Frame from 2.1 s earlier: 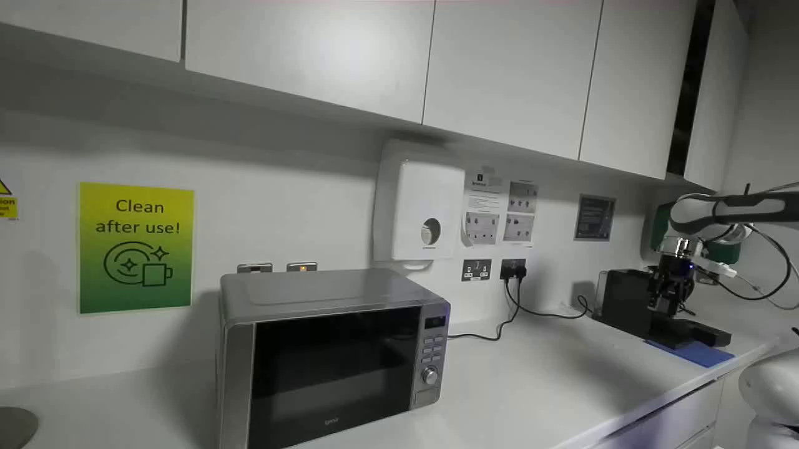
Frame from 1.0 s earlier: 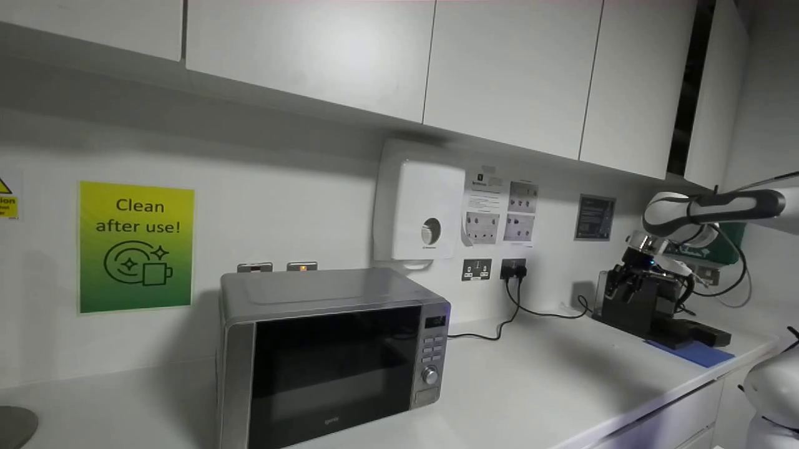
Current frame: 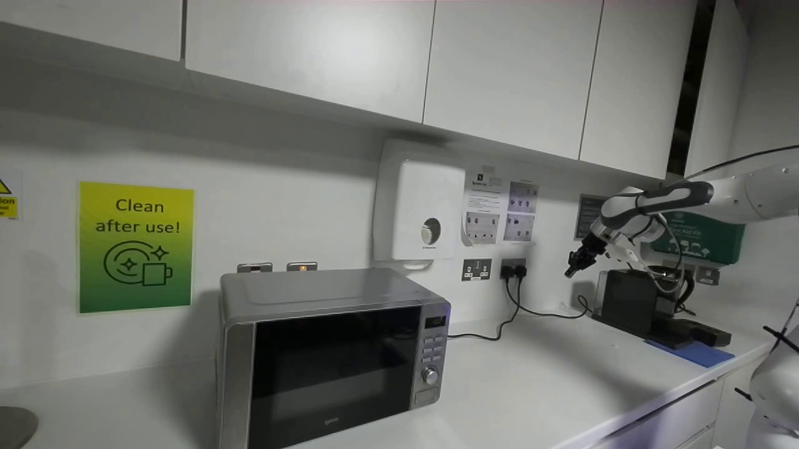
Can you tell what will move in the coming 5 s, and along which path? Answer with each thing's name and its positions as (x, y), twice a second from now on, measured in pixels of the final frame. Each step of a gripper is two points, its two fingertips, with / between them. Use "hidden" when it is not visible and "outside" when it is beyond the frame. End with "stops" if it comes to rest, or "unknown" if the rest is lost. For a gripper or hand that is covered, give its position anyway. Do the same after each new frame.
gripper: (567, 277)/(567, 277) (563, 277)/(563, 277) (563, 277)/(563, 277) (555, 275)/(555, 275) (537, 275)/(536, 275) (525, 271)/(525, 271) (522, 266)/(522, 266) (518, 266)/(518, 266) stops

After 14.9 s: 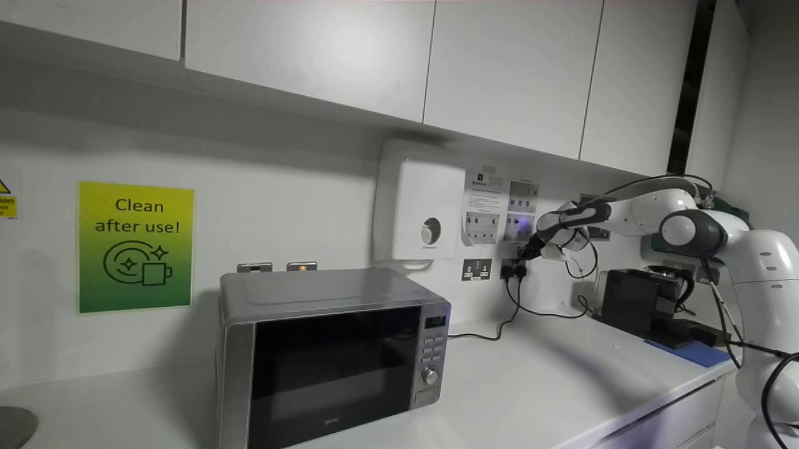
gripper: (516, 264)/(516, 264) (517, 264)/(516, 264) (522, 264)/(522, 264) (532, 270)/(532, 270) (536, 283)/(536, 283) (530, 290)/(530, 290) (527, 297)/(527, 297) (522, 299)/(522, 299) (516, 298)/(516, 298) stops

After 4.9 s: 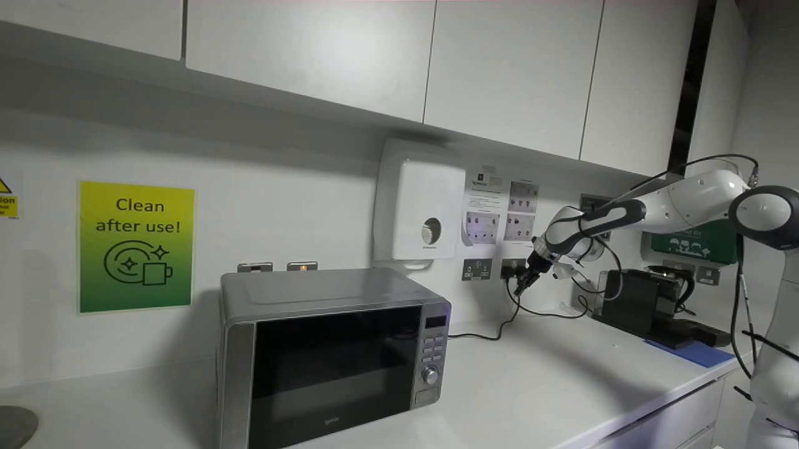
gripper: (516, 295)/(516, 295) (513, 295)/(513, 295) (504, 292)/(504, 292) (494, 285)/(494, 285) (485, 277)/(485, 277) (480, 273)/(480, 273) (477, 270)/(477, 270) stops

